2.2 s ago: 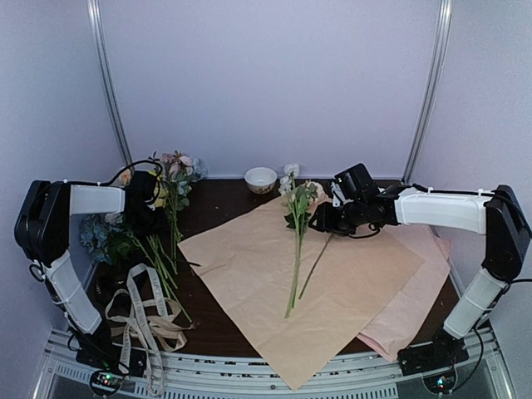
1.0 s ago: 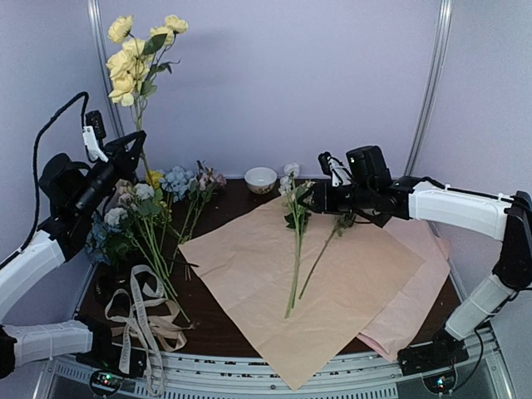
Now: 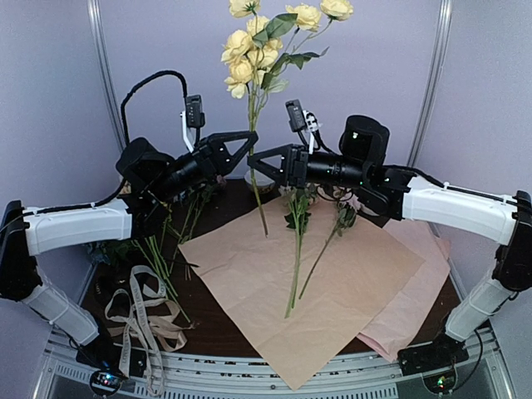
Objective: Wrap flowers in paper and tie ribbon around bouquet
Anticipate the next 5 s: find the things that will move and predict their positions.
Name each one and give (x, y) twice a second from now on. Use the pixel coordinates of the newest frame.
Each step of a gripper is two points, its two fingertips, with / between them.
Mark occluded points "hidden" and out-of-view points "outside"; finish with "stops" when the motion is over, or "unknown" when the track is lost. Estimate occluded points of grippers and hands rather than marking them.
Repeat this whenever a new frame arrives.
pale yellow rose spray: (268, 90) (286, 132) (314, 200) (318, 225) stops
light blue flower spray: (170, 208) (170, 208) (170, 208) (170, 197) (171, 168) (172, 138) (248, 89) (282, 108) (316, 186) (315, 213) (313, 214)
robot's left gripper: (256, 135)/(256, 135) (249, 143)/(262, 144) (167, 203)/(180, 199) (157, 227)/(168, 225) (162, 226)/(163, 226) (168, 171)/(169, 171) (258, 153)/(259, 154) (267, 154)/(277, 156) (205, 190)/(225, 188) (190, 214)/(209, 212) (187, 214)/(207, 213)
robot's right gripper: (249, 160)/(253, 158) (266, 175)/(267, 175) (304, 242)/(308, 244) (314, 230)/(324, 233) (318, 228)/(328, 231) (318, 217)/(328, 219) (263, 187)/(272, 184) (272, 180)/(272, 180) (306, 235)/(308, 235) (317, 251)/(331, 256) (322, 247)/(333, 246)

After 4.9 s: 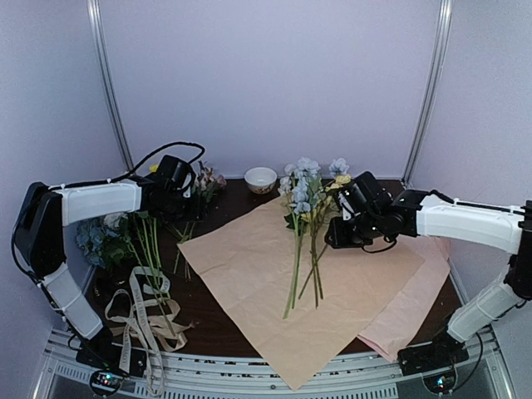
pink rose stem with bud: (196, 209) (196, 209) (196, 209) (190, 204) (175, 190) (187, 129) (253, 141) (304, 194) (308, 223) stops
mauve flower sprig: (198, 218) (198, 218) (198, 218) (194, 218) (184, 218) stops
robot's left gripper: (187, 214)/(207, 214) (182, 213)/(201, 212) (181, 211)/(194, 210) (184, 222)/(191, 222) (159, 201)/(160, 201) (135, 146)/(136, 146) (273, 158)/(274, 158) (302, 221)/(303, 221) (274, 227)/(300, 230) (192, 224)/(219, 225) (182, 244)/(207, 244)
robot's right gripper: (326, 240)/(336, 239) (304, 258)/(313, 256) (297, 257)/(306, 254) (297, 258)/(306, 255) (298, 258)/(307, 255) (295, 250)/(304, 247) (308, 199)/(316, 199) (346, 237)/(356, 239) (383, 247)/(399, 253) (406, 257)/(421, 271) (394, 249)/(405, 261)

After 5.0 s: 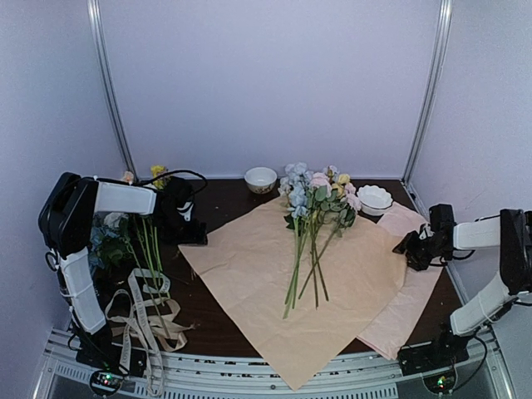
pale yellow rose spray: (316, 226) (316, 226) (308, 227) stops
light blue flower spray: (308, 218) (306, 217) (296, 219) stops
pink rose stem with bud: (308, 224) (308, 224) (300, 227) stops
peach and green wrapping paper: (298, 278) (298, 277) (290, 278) (287, 277) (290, 281) (290, 281) (290, 281) (292, 283) (292, 282) (291, 277) (289, 268)
white flower stem: (293, 229) (292, 229) (282, 234) (275, 235) stops
pink carnation stem: (334, 233) (333, 232) (323, 232) (315, 231) stops
mauve flower sprig: (182, 221) (205, 215) (198, 219) (191, 228) stops
robot's left gripper: (183, 244)/(207, 244) (201, 246)/(201, 246) (188, 253)/(188, 253) (157, 249)/(180, 250) (157, 259)/(182, 260) (171, 264)/(179, 264) (180, 242)/(197, 250) (238, 302)/(232, 334) (259, 307)/(252, 328) (254, 312)/(254, 313) (245, 309)/(245, 309)
robot's right gripper: (393, 249)/(403, 260) (392, 240)/(393, 240) (374, 213)/(374, 213) (374, 214)/(375, 215) (382, 216)/(382, 216) (382, 218)/(382, 219) (385, 220)/(402, 221) (329, 278)/(344, 272) (325, 317)/(339, 309) (325, 299)/(334, 287) (328, 323)/(334, 302)

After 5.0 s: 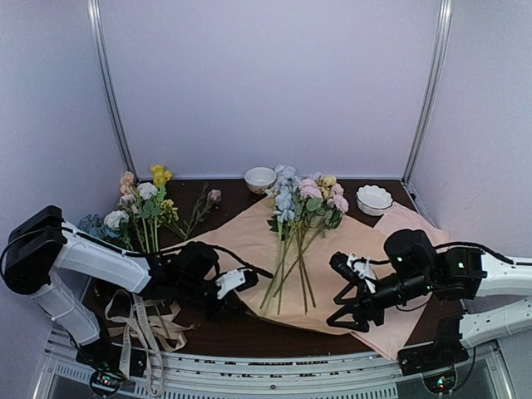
robot's left gripper: (245, 309)/(245, 309) (244, 310)/(244, 310) (239, 299)/(244, 316) (260, 248)/(265, 257) (265, 275)/(269, 282) (283, 276)/(286, 284) (256, 245)/(264, 262) (248, 292)/(253, 312) (249, 291)/(253, 313) (260, 308)/(266, 322) (260, 314)/(260, 314)
robot's right gripper: (328, 324)/(334, 303) (320, 345)/(326, 321) (320, 325)/(321, 325) (319, 325)/(320, 324) (320, 325)/(320, 325) (319, 323)/(319, 322) (317, 293)/(317, 292) (313, 286)/(313, 286) (313, 285)/(313, 285) (313, 286)/(314, 285) (328, 296)/(340, 291)

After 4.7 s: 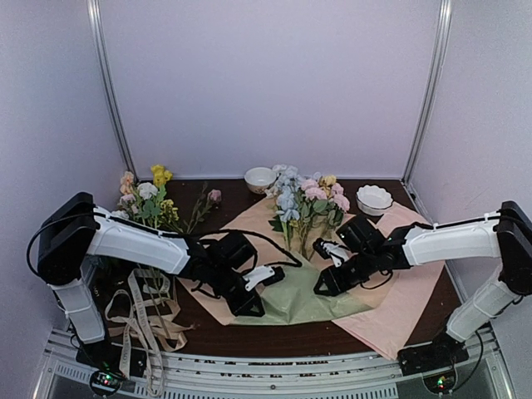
robot's left gripper: (262, 313)/(262, 314) (261, 313)/(261, 313) (259, 313)/(259, 313) (257, 312)/(257, 312) (257, 312)/(257, 312) (257, 312)/(257, 312) (257, 312)/(258, 312) (250, 300)/(263, 311) (180, 258)/(203, 260) (153, 256)/(174, 251) (170, 250)/(172, 249)
robot's right gripper: (316, 291)/(324, 288) (336, 300)/(348, 296) (356, 307)/(357, 306) (364, 290)/(373, 289) (314, 300)/(314, 300) (353, 312)/(354, 312) (301, 284)/(301, 284) (293, 311)/(293, 311) (288, 302)/(289, 302) stops

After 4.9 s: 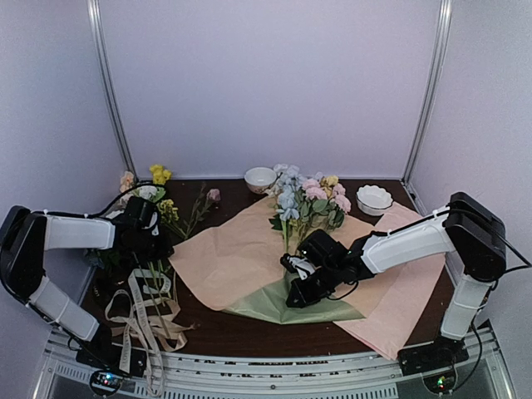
peach and green wrapping paper: (287, 263) (293, 262) (306, 261) (320, 260) (322, 261) (322, 261) (322, 261) (324, 261) stops
robot's left gripper: (168, 252)/(173, 251) (182, 241)/(182, 241) (254, 199)/(255, 199) (319, 183)/(319, 183) (322, 199)/(322, 199) (326, 201)/(326, 201) (330, 199)/(330, 199) (321, 189)/(330, 196) (295, 217)/(304, 226) (278, 240)/(289, 251) (316, 279)/(319, 296)
robot's right gripper: (288, 304)/(289, 304) (288, 304)/(289, 304) (288, 301)/(288, 301) (291, 297)/(291, 297) (309, 280)/(309, 280) (339, 244)/(354, 248) (328, 247)/(331, 247) (340, 259)/(340, 260) (345, 264)/(346, 264) (348, 270)/(348, 270) (349, 271)/(350, 271)

